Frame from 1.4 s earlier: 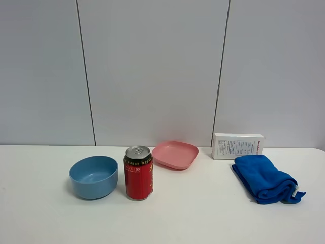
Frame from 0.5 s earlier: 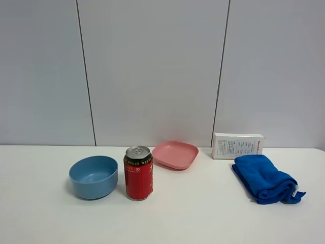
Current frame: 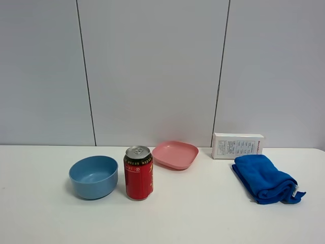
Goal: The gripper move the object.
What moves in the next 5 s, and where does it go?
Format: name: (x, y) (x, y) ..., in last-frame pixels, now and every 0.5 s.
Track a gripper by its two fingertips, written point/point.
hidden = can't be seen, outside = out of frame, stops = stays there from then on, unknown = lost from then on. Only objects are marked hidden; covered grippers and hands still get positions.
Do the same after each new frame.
blue bowl: (93, 177) (93, 177) (93, 177) (93, 177) (93, 177) (93, 177) (93, 177) (93, 177) (92, 178) (85, 175) (77, 142)
black robot gripper: outside outside outside (18, 94)/(63, 84) (38, 137)/(79, 130) (47, 162)/(84, 157) (49, 169)/(84, 166) (51, 183)/(83, 181) (59, 184)/(79, 181) (63, 180)/(69, 179) (55, 147)/(61, 146)

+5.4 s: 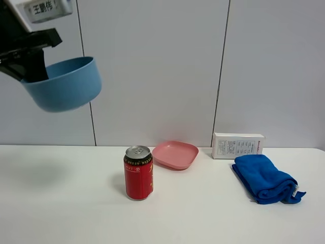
blue bowl: (63, 85) (149, 87) (194, 122) (211, 147) (210, 164) (209, 178) (208, 187) stops
black robot gripper: (31, 85)/(39, 82) (115, 86)/(123, 84) (167, 121)/(173, 121) (189, 143)/(193, 146) (191, 157)/(195, 160) (191, 169)/(195, 172) (190, 177)/(194, 181) (185, 169)/(209, 188) (182, 115)/(211, 130) (114, 91)/(144, 101) (64, 77)/(94, 83)

